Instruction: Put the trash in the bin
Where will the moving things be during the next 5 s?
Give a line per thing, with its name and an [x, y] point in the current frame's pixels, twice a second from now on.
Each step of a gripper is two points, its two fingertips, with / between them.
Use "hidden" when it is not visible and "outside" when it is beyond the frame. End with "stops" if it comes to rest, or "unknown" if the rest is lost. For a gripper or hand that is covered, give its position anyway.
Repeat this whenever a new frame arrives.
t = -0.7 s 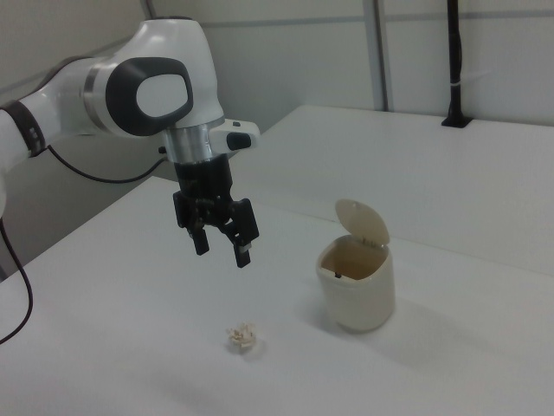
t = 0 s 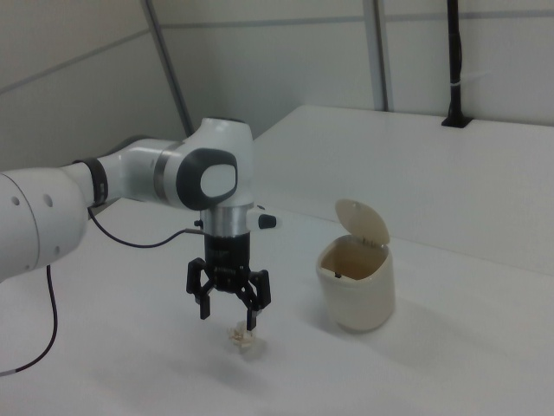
crumpled paper ball: [242, 336] [242, 337] [242, 335] [248, 323] [278, 282] [308, 240] [329, 232] [341, 241] hidden hidden hidden
gripper: [251, 328]/[208, 318] [250, 333]/[213, 323] [256, 343]/[221, 335] [252, 334]/[237, 331] [263, 290]/[255, 288] [298, 249]/[290, 244] [330, 232]/[322, 227] [340, 228]/[322, 219] [337, 230]/[310, 213] [290, 270]/[262, 261] [276, 260]/[243, 250]

